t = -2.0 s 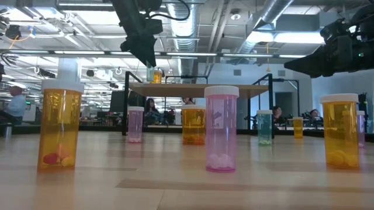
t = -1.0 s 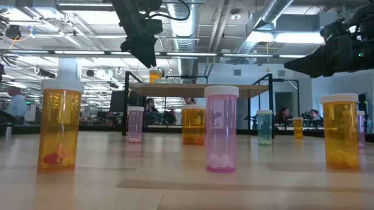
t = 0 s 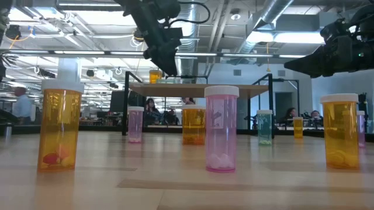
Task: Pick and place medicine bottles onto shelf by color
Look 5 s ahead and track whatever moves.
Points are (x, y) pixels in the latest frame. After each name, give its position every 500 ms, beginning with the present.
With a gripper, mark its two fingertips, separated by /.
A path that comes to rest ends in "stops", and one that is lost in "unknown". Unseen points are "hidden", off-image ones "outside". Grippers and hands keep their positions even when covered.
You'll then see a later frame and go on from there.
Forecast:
teal pill bottle: (168, 81) (167, 81) (167, 81) (166, 68) (166, 33) (159, 8) (149, 1) (146, 1) (147, 2) stops
robot's left gripper: (170, 75)/(174, 76) (168, 84)/(172, 85) (168, 85)/(172, 86) (169, 75)/(171, 75) (178, 22)/(179, 19) (168, 4)/outside outside outside outside stops
robot's right gripper: (285, 67)/(284, 67) (285, 67)/(284, 67) (285, 67)/(284, 67) (285, 67)/(284, 67) (285, 67)/(284, 67) (285, 67)/(284, 67) (285, 67)/(284, 67) (285, 67)/(284, 67) (285, 46)/(284, 49) (294, 22)/(292, 25) (280, 17)/(277, 23)

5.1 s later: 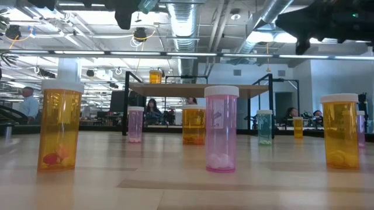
teal pill bottle: (148, 4) (150, 6) (151, 5) (154, 5) (156, 3) (159, 1) (166, 1) (172, 2) (173, 4) stops
robot's left gripper: outside (159, 1)/outside (159, 1)/outside (159, 1)/outside outside outside outside outside stops
robot's right gripper: (276, 17)/(273, 23) (251, 16)/(248, 24) (248, 9)/(245, 18) (248, 9)/(245, 18) outside/(248, 8) outside outside outside outside outside outside

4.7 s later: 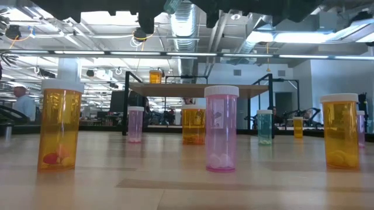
teal pill bottle: (173, 5) (174, 7) (175, 12) (172, 26) (158, 56) (158, 71) (159, 73) stops
robot's left gripper: outside outside (174, 13)/outside (146, 23)/(150, 11) (130, 29)/(134, 19) (130, 30)/(134, 20) (130, 30)/(134, 20) (130, 30)/(134, 20) (130, 30)/(134, 20) (131, 29)/(135, 19) (134, 28)/(135, 17)
robot's right gripper: outside outside outside/(181, 0) (176, 7)/(177, 14) (158, 43)/(160, 47) (156, 58)/(159, 61) (157, 63)/(160, 66) (157, 62)/(161, 67) (163, 56)/(168, 62) (182, 31)/(184, 39) (213, 27)/(210, 39)

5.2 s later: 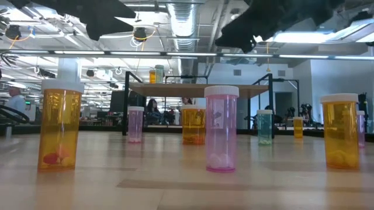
robot's right gripper: (222, 32)/(216, 44) (224, 75)/(219, 82) (214, 63)/(211, 72) (211, 61)/(208, 72) (207, 49)/(203, 65) (192, 72)/(190, 83) (185, 77)/(186, 86) (194, 94)/(194, 100) (196, 97)/(196, 103) (195, 97)/(196, 103) (192, 101)/(192, 106)

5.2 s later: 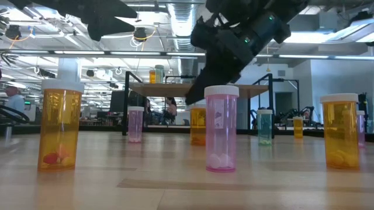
wide amber pill bottle: (201, 125) (202, 125) (203, 123) (207, 98) (214, 60) (231, 75) (233, 77) (236, 79) stops
robot's right gripper: (189, 97)/(189, 103) (200, 110)/(199, 113) (201, 111)/(200, 113) (202, 77)/(201, 82) (213, 50)/(216, 55) (227, 69)/(232, 71) (231, 76)/(236, 78) (233, 76)/(239, 79) (239, 56)/(246, 61) (272, 54)/(279, 61) (292, 92)/(305, 93)

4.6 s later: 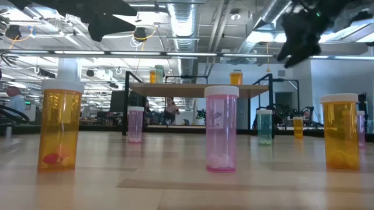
slim amber pill bottle: (298, 128) (298, 128) (298, 128) (298, 128) (294, 119) (290, 109) (284, 84) (266, 59) (247, 64) (244, 76) (244, 79)
robot's right gripper: (277, 61)/(285, 67) (292, 98)/(305, 99) (288, 115)/(303, 117) (288, 123)/(300, 124) (291, 123)/(297, 124) (282, 111)/(288, 112) (281, 78)/(286, 80) (261, 48)/(266, 51) (242, 58)/(245, 60) (239, 74)/(243, 76) (239, 76)/(245, 77)

